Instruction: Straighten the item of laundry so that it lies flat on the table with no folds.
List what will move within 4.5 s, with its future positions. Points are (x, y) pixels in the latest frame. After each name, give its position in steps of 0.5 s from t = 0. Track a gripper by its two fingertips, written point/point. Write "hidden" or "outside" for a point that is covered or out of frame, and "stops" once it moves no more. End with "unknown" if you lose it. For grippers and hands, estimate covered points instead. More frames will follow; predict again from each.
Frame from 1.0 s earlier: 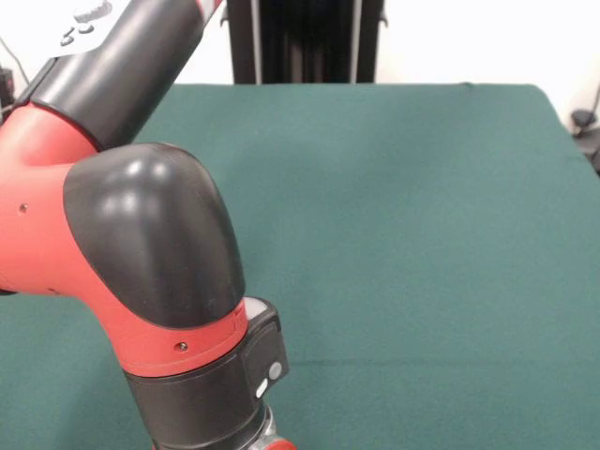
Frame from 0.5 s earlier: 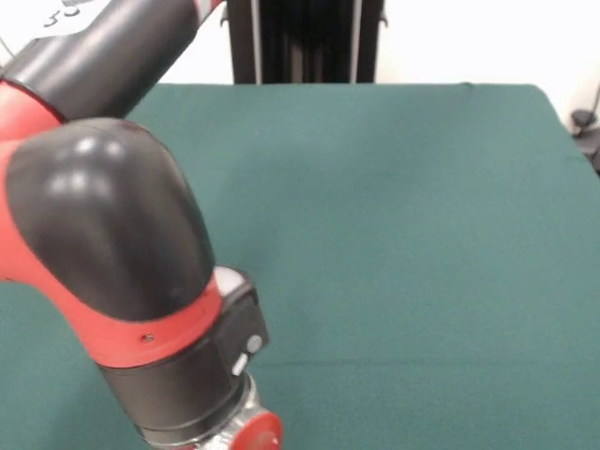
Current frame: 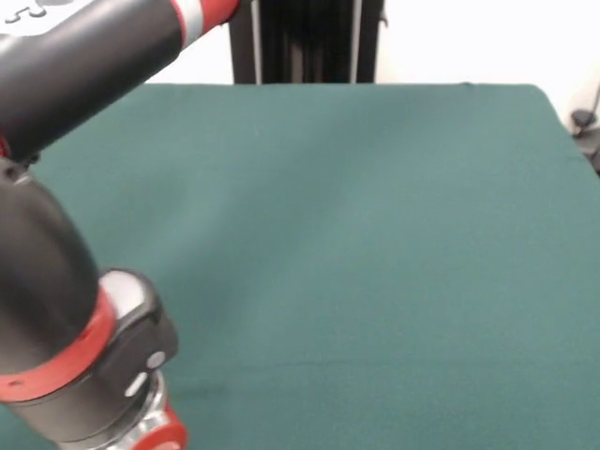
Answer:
black two-finger gripper on red wrist: outside (157, 442)/(159, 436) (160, 394)/(165, 387) (181, 307)/(188, 301) outside outside (189, 118)/(206, 114) (166, 172)/(183, 167) (193, 170)/(206, 160) (211, 165)/(223, 152)

